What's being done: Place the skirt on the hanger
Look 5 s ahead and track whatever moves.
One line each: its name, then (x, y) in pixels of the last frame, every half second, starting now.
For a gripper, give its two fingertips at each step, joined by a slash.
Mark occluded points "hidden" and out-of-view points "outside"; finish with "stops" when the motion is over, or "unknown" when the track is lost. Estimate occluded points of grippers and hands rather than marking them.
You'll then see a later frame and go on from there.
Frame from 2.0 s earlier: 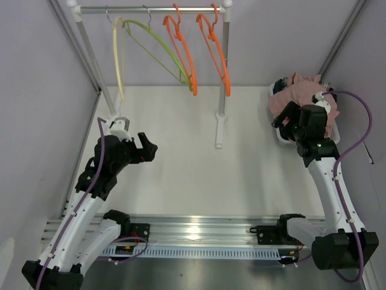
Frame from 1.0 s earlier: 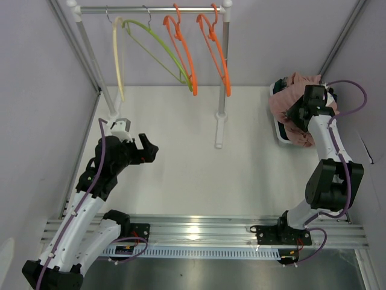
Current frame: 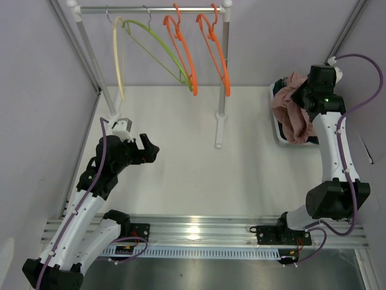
pink skirt: (300, 108) (259, 138) (237, 152) (237, 153) (237, 152) (237, 152) (236, 151) (221, 156) (201, 153) (199, 158) (200, 165)
robot's left gripper: (138, 149)/(157, 148) (140, 150)/(159, 149) (155, 162)/(171, 160) (175, 174)/(186, 174) (180, 175)/(190, 175) (183, 171)/(192, 171) (189, 163)/(189, 163) (176, 148)/(176, 148) (160, 126)/(160, 126) (168, 160)/(168, 160) (171, 165)/(174, 165)
robot's right gripper: (295, 97)/(295, 97) (230, 135)/(230, 135) (193, 171)/(202, 170) (209, 169)/(217, 169) (222, 186)/(228, 186) (222, 184)/(229, 185) (230, 181)/(230, 181) (227, 162)/(227, 162) (239, 121)/(239, 121) (238, 167)/(238, 167) (234, 172)/(237, 172)

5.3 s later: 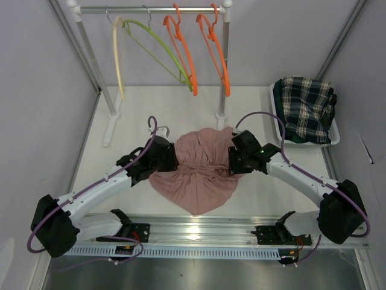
orange hanger: (215, 50) (215, 50) (215, 50) (215, 50) (215, 50) (215, 50) (214, 49) (211, 45) (206, 40) (204, 54) (200, 76)
robot's left gripper: (170, 163)/(177, 163) (168, 147)/(180, 148) (166, 147)/(178, 148) (166, 148)/(179, 149) (193, 79)/(212, 82) (212, 52)/(235, 53) (208, 54)/(221, 54) (205, 57)/(207, 57) (197, 48)/(199, 48) (195, 60)/(196, 60) (192, 84)/(194, 85)
robot's right gripper: (230, 172)/(236, 171) (224, 168)/(239, 167) (228, 130)/(244, 130) (235, 54)/(253, 55) (254, 77)/(272, 79) (256, 88)/(273, 91) (255, 92)/(271, 95) (256, 93)/(272, 95) (256, 93)/(272, 95) (255, 93)/(271, 95) (253, 98)/(268, 101)

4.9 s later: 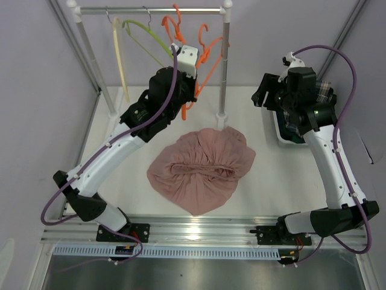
orange hanger: (202, 71) (194, 92) (194, 122) (181, 155) (178, 170) (181, 172) (187, 168) (189, 168) (191, 167) (196, 167) (204, 166)
robot's left gripper: (194, 78)/(195, 79) (185, 99)/(186, 100) (180, 126)/(181, 126) (161, 157)/(162, 158) (159, 175)/(160, 176) (165, 170)/(166, 171) (174, 168)/(175, 169) (177, 165)/(177, 166) (176, 165)/(177, 166) (180, 165)/(181, 166) (189, 161)/(189, 162)
robot's right gripper: (253, 97)/(269, 99) (250, 107)/(265, 109) (240, 131)/(254, 132) (231, 170)/(241, 169) (229, 174)/(236, 174) (231, 174)/(233, 174) (230, 166)/(232, 166) (230, 163)/(233, 163) (229, 174)/(233, 173) (229, 166)/(229, 166) (229, 157)/(229, 157)

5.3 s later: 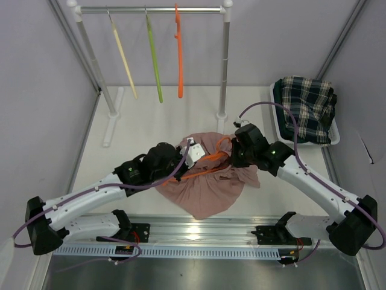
orange hanger: (208, 165) (212, 165) (214, 166) (215, 166) (215, 163) (215, 161) (216, 161) (217, 161) (217, 160) (217, 159) (218, 156)
robot's left gripper: (193, 163)/(194, 165) (197, 164)/(197, 165) (198, 166)/(199, 167) (198, 167)/(199, 168) (196, 161)/(198, 164) (185, 152)/(194, 162) (162, 143)/(173, 146) (175, 172)/(181, 173) (181, 172)/(187, 173) (183, 170)/(187, 170) (184, 170)/(184, 170)
robot's right gripper: (230, 162)/(230, 162) (224, 166)/(232, 165) (217, 155)/(229, 154) (217, 152)/(223, 152) (221, 149)/(223, 149) (224, 148)/(226, 148) (227, 148)/(229, 148) (229, 147)/(231, 146) (229, 146)/(231, 146) (229, 145)/(231, 145) (231, 144)/(233, 144)

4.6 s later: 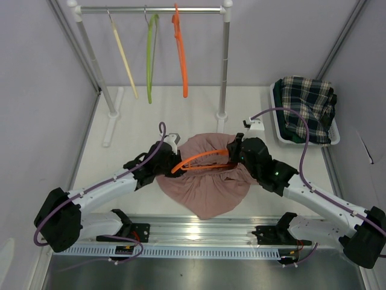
pink skirt: (208, 173) (209, 170) (211, 167) (210, 165) (210, 164) (210, 164) (213, 163) (214, 167) (209, 174) (202, 175) (201, 177)
orange hanger: (217, 159) (219, 156) (220, 153) (218, 150) (218, 150) (216, 151) (215, 152) (213, 156) (211, 158) stops
robot's left gripper: (185, 170)/(185, 170) (183, 169)/(183, 169) (179, 169)/(179, 169) (176, 170)/(176, 170) (176, 167)/(176, 167) (178, 165)/(178, 165) (179, 162)/(179, 162) (182, 162)/(182, 162) (192, 161)/(192, 161) (188, 161)/(191, 163) (183, 156)/(190, 162)
robot's right gripper: (229, 145)/(231, 145) (233, 143)/(234, 144) (235, 143)/(236, 143) (234, 137)/(235, 138) (235, 136)/(236, 136) (234, 138)/(236, 139) (236, 140)/(237, 141) (230, 145)/(232, 145) (218, 150)/(220, 150) (211, 146)/(213, 146) (212, 149)/(214, 148)

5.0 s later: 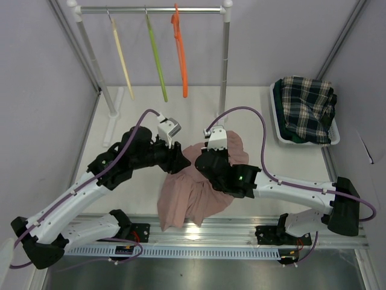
pink skirt: (201, 177) (201, 177) (200, 174) (197, 171) (191, 166) (166, 165) (154, 168) (133, 149) (120, 113) (117, 87) (134, 82)
orange hanger: (209, 158) (208, 157) (206, 153) (200, 148) (190, 144) (163, 142) (140, 143) (119, 116) (106, 76) (105, 48) (125, 44)
cream hanger: (121, 54) (121, 54) (121, 54) (121, 54) (121, 54) (121, 54) (120, 54) (120, 54) (120, 54) (124, 54) (151, 51)
robot's left gripper: (184, 157)/(190, 163) (193, 168)/(199, 174) (192, 166)/(193, 166) (187, 161)/(188, 162) (180, 158)/(181, 159) (157, 154)/(158, 155) (138, 161)/(139, 160) (120, 136)/(121, 136) (108, 93)/(110, 93) (107, 68)/(108, 68) (124, 64)/(125, 64)
robot's right gripper: (212, 148)/(214, 148) (211, 145)/(213, 145) (212, 142)/(214, 142) (204, 140)/(222, 137) (224, 128)/(244, 129) (234, 125)/(253, 127) (231, 124)/(250, 126) (232, 125)/(251, 127) (241, 122)/(260, 125) (246, 123)/(264, 125) (247, 123)/(265, 126)

